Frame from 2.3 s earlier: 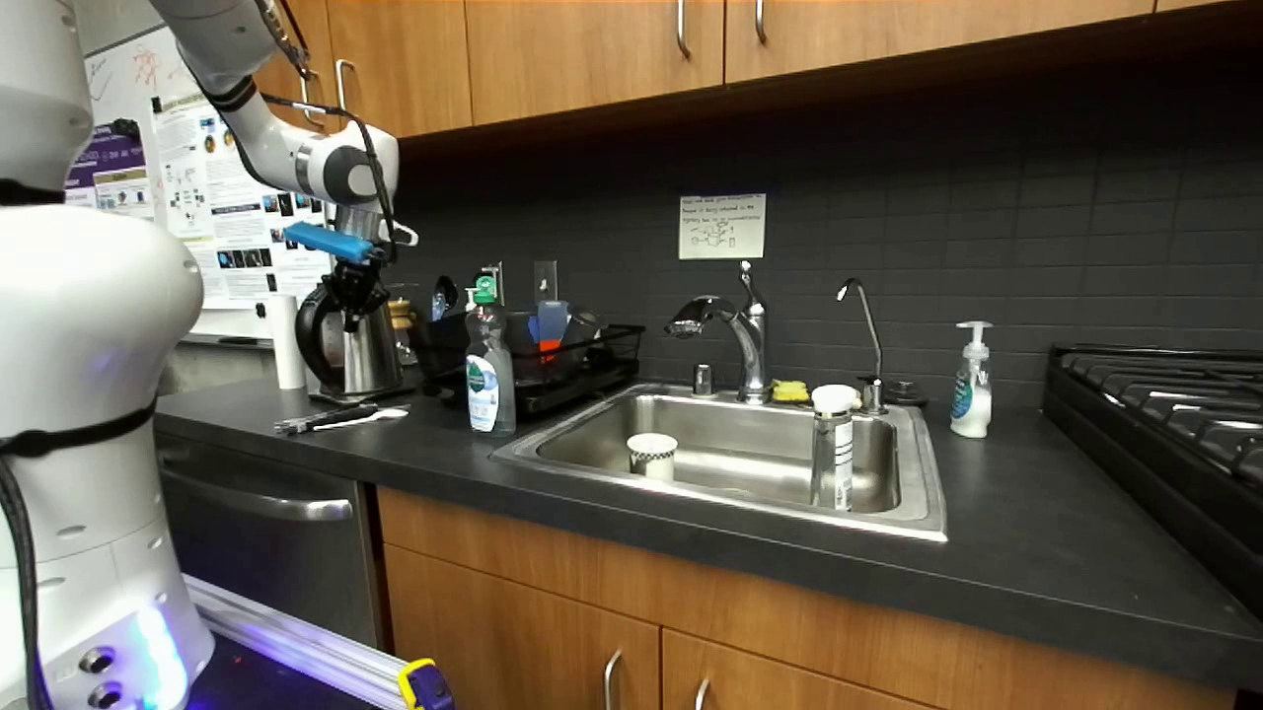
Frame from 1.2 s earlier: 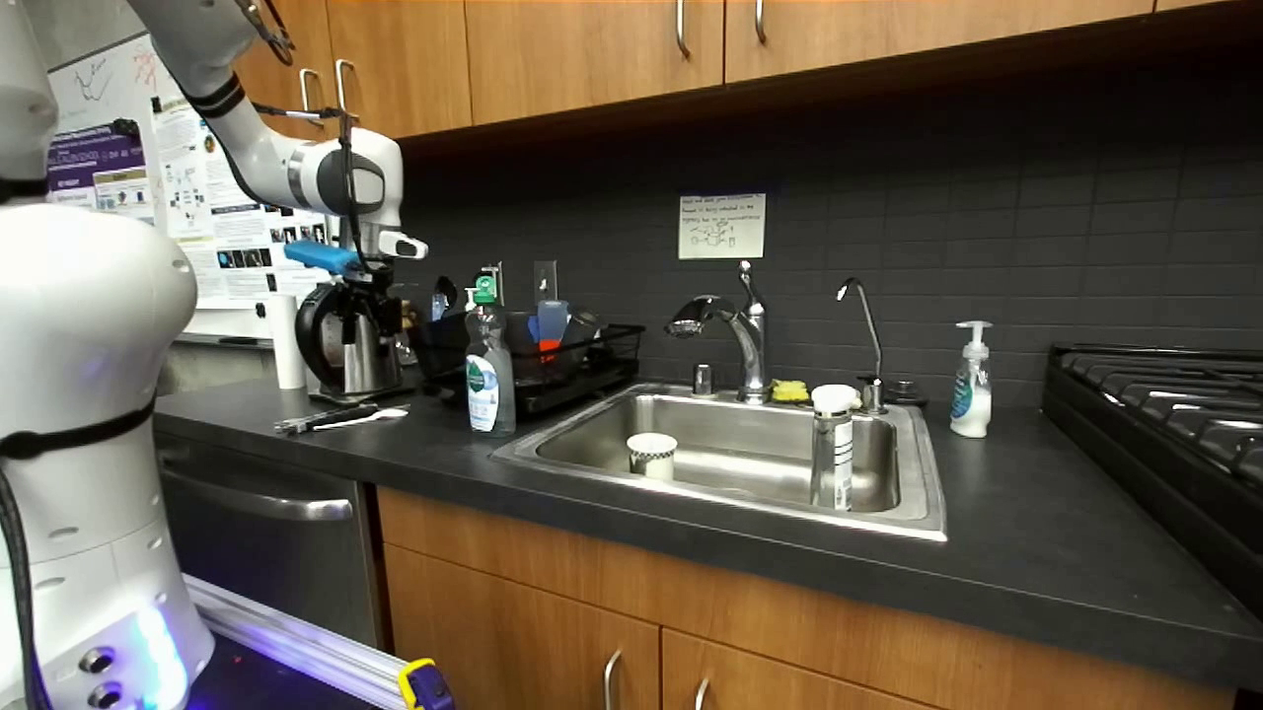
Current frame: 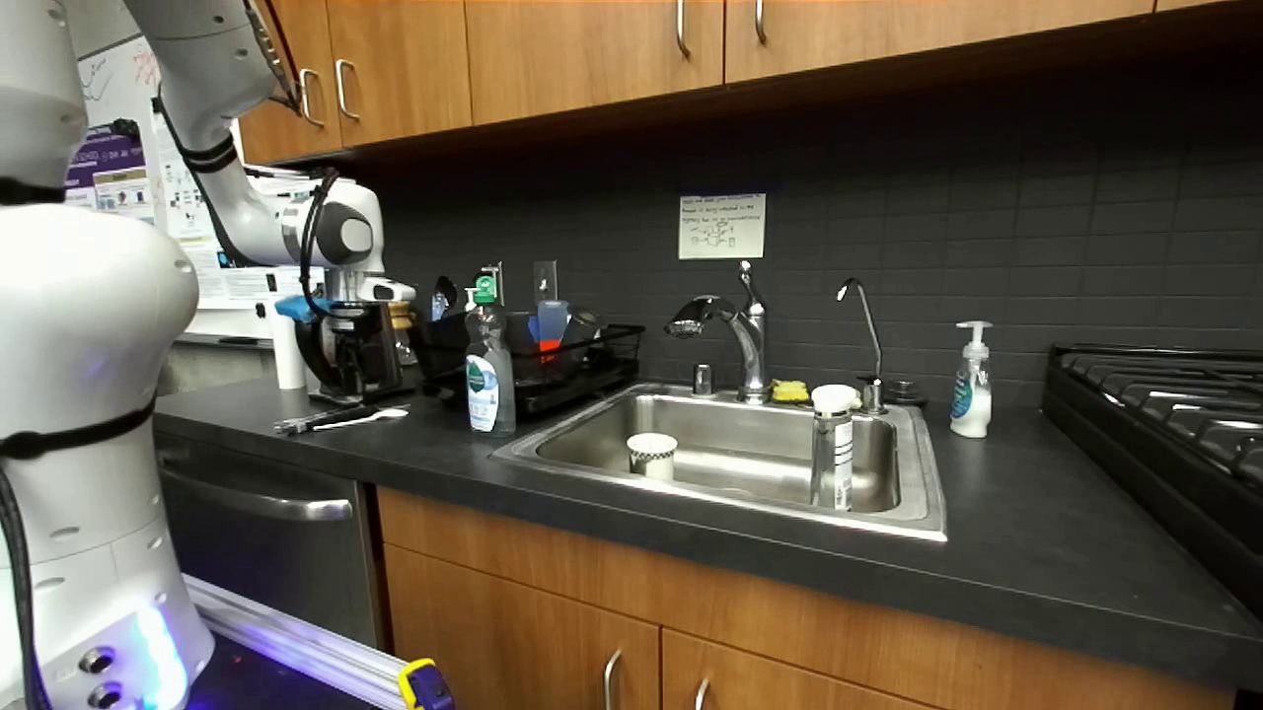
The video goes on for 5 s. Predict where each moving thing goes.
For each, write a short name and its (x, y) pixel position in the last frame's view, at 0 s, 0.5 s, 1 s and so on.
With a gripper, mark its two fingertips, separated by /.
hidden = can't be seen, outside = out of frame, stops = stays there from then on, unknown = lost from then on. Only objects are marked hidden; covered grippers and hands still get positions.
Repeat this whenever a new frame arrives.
white plastic spoon: (367, 418) (367, 418) (667, 418) (819, 418) (636, 418) (452, 418) (367, 418) stops
gripper: (370, 406)/(351, 396) (364, 417)/(347, 406) (361, 417)/(345, 403) (356, 418)/(341, 404) (355, 419)/(339, 405) (368, 419)/(351, 406) (373, 414)/(355, 403) (373, 418)/(354, 409) (373, 425)/(355, 416) stops

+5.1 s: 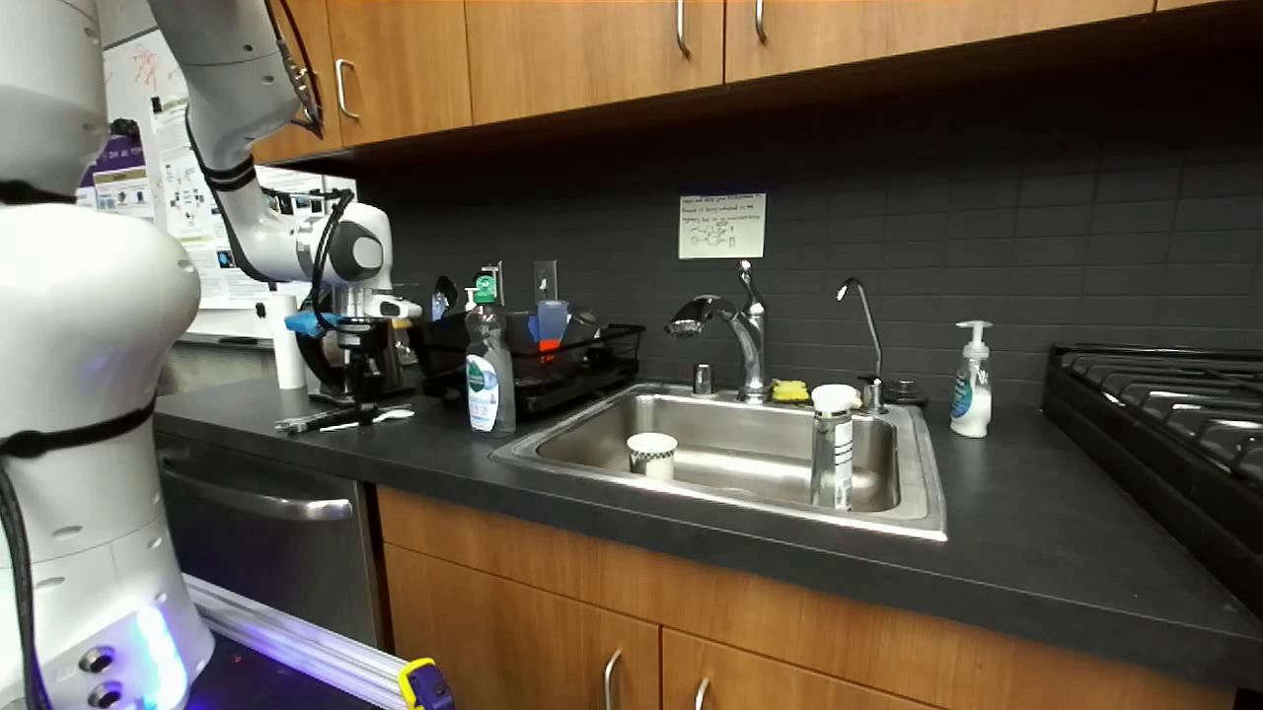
white plastic spoon: (371, 420) (371, 411) (364, 388) (372, 358) (393, 326) (411, 301) (425, 282) (434, 274) (439, 279) (442, 286) (444, 292)
gripper: (365, 425)/(362, 423) (365, 419)/(362, 418) (356, 394)/(353, 393) (355, 362)/(352, 361) (389, 331)/(385, 330) (411, 304)/(407, 304) (429, 284)/(424, 284) (438, 276)/(432, 276) (440, 284)/(435, 284) (444, 290)/(439, 291) (443, 297)/(438, 298)

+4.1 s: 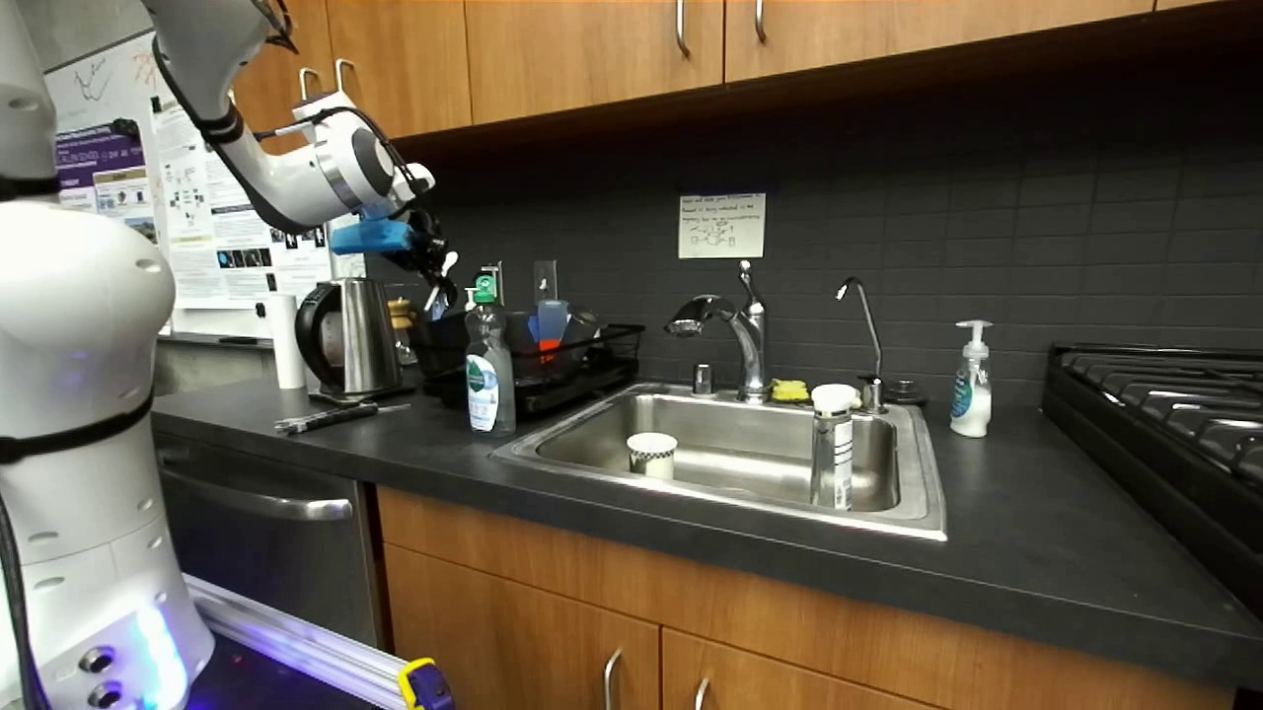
white plastic spoon: (440, 280) (442, 287) (444, 293) (442, 301) (440, 311) stops
gripper: (441, 285)/(436, 285) (444, 292)/(439, 292) (443, 298)/(438, 298) (444, 301)/(436, 301) (443, 301)/(441, 301) (447, 299)/(443, 299) (442, 298)/(431, 299) (429, 286)/(429, 286) (404, 294)/(404, 294) (378, 300)/(366, 299) (352, 298)/(318, 298)

